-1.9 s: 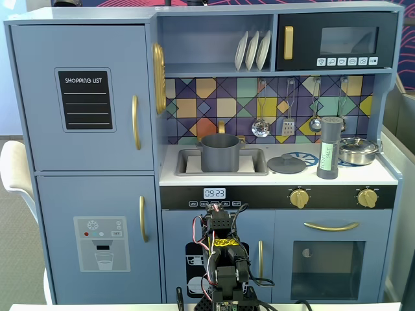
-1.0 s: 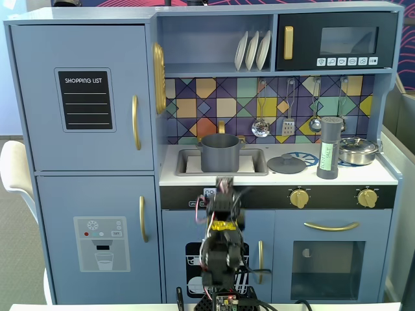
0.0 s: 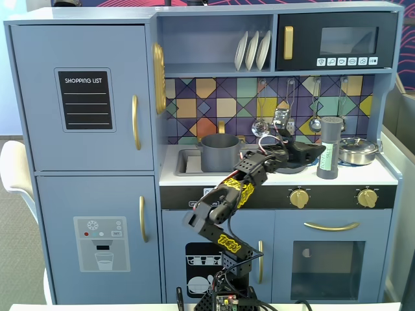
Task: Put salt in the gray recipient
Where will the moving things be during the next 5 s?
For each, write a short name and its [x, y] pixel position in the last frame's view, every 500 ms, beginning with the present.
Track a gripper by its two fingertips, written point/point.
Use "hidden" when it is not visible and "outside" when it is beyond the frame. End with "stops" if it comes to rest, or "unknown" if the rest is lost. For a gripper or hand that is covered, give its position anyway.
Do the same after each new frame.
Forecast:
gray salt shaker with green label: [329, 148] [329, 148] [329, 148] [329, 148] [331, 146] [320, 130] [262, 108] [217, 98] [209, 101] [200, 92] [216, 113]
black robot gripper: [326, 148]/[322, 146] [333, 149]/[316, 145] [341, 151]/[320, 146] [347, 147]/[324, 144] [348, 143]/[327, 141] [333, 131]/[315, 124] [266, 117]/[260, 98] [215, 108]/[224, 90] [202, 108]/[216, 93] [193, 98]/[208, 83] [208, 119]/[226, 106]

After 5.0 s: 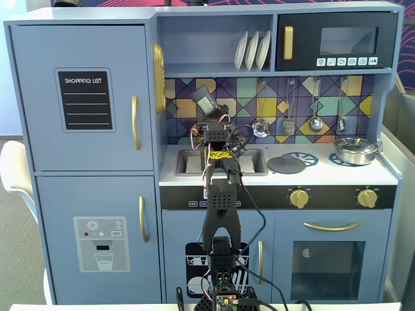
gray salt shaker with green label: [216, 113] [202, 95] [201, 92] [202, 94] [203, 93] [280, 96] [319, 115] [325, 134] [327, 146] [329, 148] [331, 148]
black robot gripper: [208, 119]/[226, 106] [194, 101]/[210, 86] [193, 98]/[209, 82] [195, 100]/[210, 84] [201, 103]/[210, 80] [289, 103]/[275, 89] [334, 113]/[312, 110] [341, 130]/[319, 127] [344, 142]/[321, 139] [346, 147]/[324, 143] [348, 150]/[324, 144]

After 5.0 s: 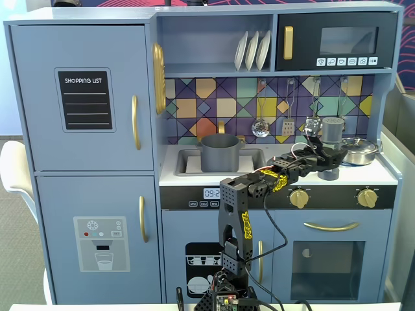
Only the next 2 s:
black robot gripper: [348, 150]/[324, 144] [332, 159]/[321, 154] [230, 166]/[224, 165] [221, 201]/[217, 201] [220, 209]/[217, 209]

